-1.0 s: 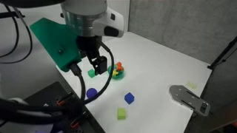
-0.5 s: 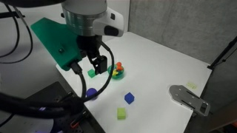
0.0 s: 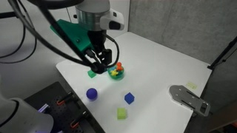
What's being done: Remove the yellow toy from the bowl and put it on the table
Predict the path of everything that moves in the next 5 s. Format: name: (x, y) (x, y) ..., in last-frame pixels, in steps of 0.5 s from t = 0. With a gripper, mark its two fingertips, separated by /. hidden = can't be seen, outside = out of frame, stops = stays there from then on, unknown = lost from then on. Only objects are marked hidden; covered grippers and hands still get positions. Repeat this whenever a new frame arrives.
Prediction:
yellow star toy: (114, 73) (114, 73) (114, 73) (114, 73) (114, 73) (114, 73) (114, 73) (115, 73) (117, 72) (120, 68) (121, 75)
gripper: (102, 68)/(90, 56) (107, 63)/(95, 54) (111, 63)/(100, 56) (113, 66)/(103, 60) (114, 70)/(106, 65) (116, 71)/(109, 67) (117, 74)/(111, 70) (116, 73)/(113, 71) (117, 69)/(116, 69) (121, 65)/(120, 65) (130, 68)/(127, 66)

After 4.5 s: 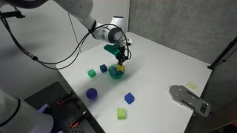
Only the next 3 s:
yellow star toy: (121, 68) (121, 76) (121, 84) (121, 91) stops
gripper: (121, 65)/(120, 65) (130, 68)/(127, 66) (131, 63)/(124, 58) (130, 58)/(122, 53) (126, 56)/(117, 50) (116, 49)/(106, 44) (109, 31)/(97, 26)

